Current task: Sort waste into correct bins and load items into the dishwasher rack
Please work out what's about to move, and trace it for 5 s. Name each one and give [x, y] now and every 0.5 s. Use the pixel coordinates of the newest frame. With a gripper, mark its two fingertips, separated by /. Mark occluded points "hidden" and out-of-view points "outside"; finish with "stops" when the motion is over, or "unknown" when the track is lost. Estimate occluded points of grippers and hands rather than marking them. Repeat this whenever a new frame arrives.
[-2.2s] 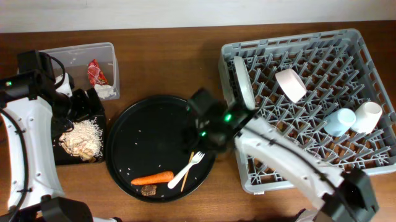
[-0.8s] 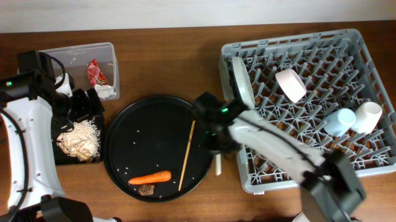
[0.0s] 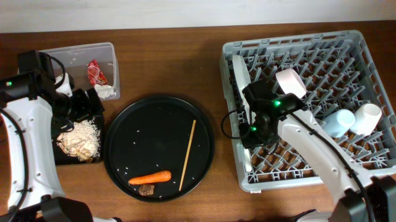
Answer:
wooden chopstick: [187, 155] [187, 155] [199, 152] [241, 132] hidden hidden hidden hidden hidden hidden hidden
orange carrot: [150, 178] [150, 178] [154, 183] [153, 181] [153, 181] [152, 183] [153, 186] [155, 187] [117, 170] [65, 150] [65, 160]
brown food scrap: [146, 190] [146, 190] [155, 200] [155, 200] [155, 200] [155, 200] [155, 200] [165, 199] [170, 198] stops
round black tray: [159, 149] [159, 149] [155, 157] stops
robot's left gripper: [74, 126]/[104, 110] [74, 126]/[104, 110] [74, 126]/[104, 110] [74, 126]/[104, 110] [74, 126]/[104, 110] [137, 169]/[168, 170] [144, 185]/[173, 184] [153, 179]/[168, 178] [131, 140]/[140, 137] [47, 142]/[53, 134] [52, 153]/[64, 138]
robot's right gripper: [244, 142]/[256, 141] [180, 148]/[197, 146] [188, 151]/[188, 151] [245, 124]/[245, 124] [249, 132]/[257, 131] [313, 117]/[348, 133] [311, 118]/[346, 134] [311, 119]/[346, 134] stops

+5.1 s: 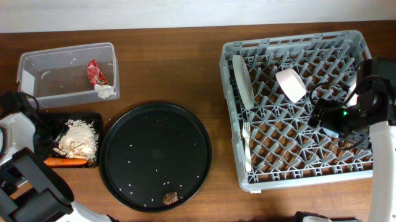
brown food scrap: [170, 198] [170, 198] [173, 200] hidden hidden hidden hidden hidden hidden [62, 152] [62, 152]
robot's left gripper: [52, 154]/[66, 136] [129, 163]/[159, 156] [161, 199]/[180, 200] [156, 172]/[164, 171] [52, 143]/[58, 136] [55, 160]/[69, 144] [134, 121]/[160, 122] [101, 142]/[138, 143] [98, 173]/[135, 175] stops
robot's right gripper: [311, 121]/[346, 137] [311, 121]/[346, 136] [311, 121]/[346, 137] [311, 122]/[346, 137] [311, 122]/[346, 137] [311, 122]/[346, 137] [295, 114]/[327, 125] [288, 128]/[324, 128] [297, 159]/[335, 161] [285, 129]/[319, 127] [278, 134]/[310, 134]

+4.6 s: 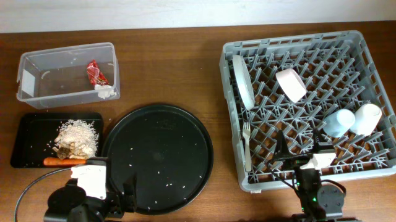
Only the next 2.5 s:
robot's left gripper: [98, 173]/[135, 175] [98, 173]/[135, 175] [93, 165]/[131, 166] [108, 141]/[141, 141] stops

